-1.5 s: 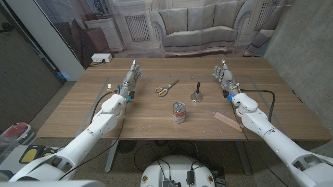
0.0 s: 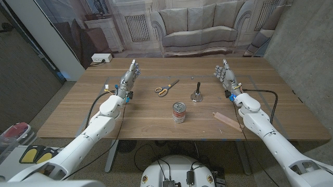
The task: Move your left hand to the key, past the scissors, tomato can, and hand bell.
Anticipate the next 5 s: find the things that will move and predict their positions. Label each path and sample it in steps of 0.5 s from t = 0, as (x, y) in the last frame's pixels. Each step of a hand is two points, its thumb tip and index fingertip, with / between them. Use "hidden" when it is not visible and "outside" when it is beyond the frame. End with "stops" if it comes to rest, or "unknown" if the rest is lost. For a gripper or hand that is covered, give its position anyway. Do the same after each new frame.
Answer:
left robot hand: (134, 60)/(137, 63) (133, 61)/(135, 64) (131, 63)/(134, 65) (130, 64)/(132, 66) (130, 66)/(132, 69) (129, 68)/(130, 70) (128, 70)/(128, 72) (126, 71)/(125, 73) (124, 73)/(122, 73) (122, 74)/(120, 73) (121, 76)/(117, 73)
right robot hand: (224, 59)/(216, 66) (225, 59)/(217, 65) (225, 58)/(217, 64) (225, 57)/(217, 63) (227, 54)/(220, 61) (230, 54)/(222, 61) (232, 54)/(224, 61) (234, 53)/(226, 60) stops

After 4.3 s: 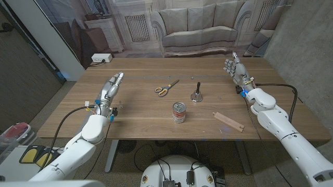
left robot hand: (123, 73)/(121, 72) (121, 75)/(118, 73) (120, 77)/(115, 74) (118, 78)/(111, 74) (120, 79)/(109, 74) (122, 81)/(110, 73) (123, 82)/(110, 73) (123, 83)/(110, 73) (124, 85)/(111, 75) (126, 88)/(113, 77) (128, 91)/(116, 81)
right robot hand: (234, 52)/(226, 60) (234, 53)/(227, 60) (234, 54)/(227, 61) (234, 53)/(227, 61) (234, 54)/(227, 61) (235, 55)/(227, 62) (236, 56)/(229, 64) (237, 58)/(230, 65) stops

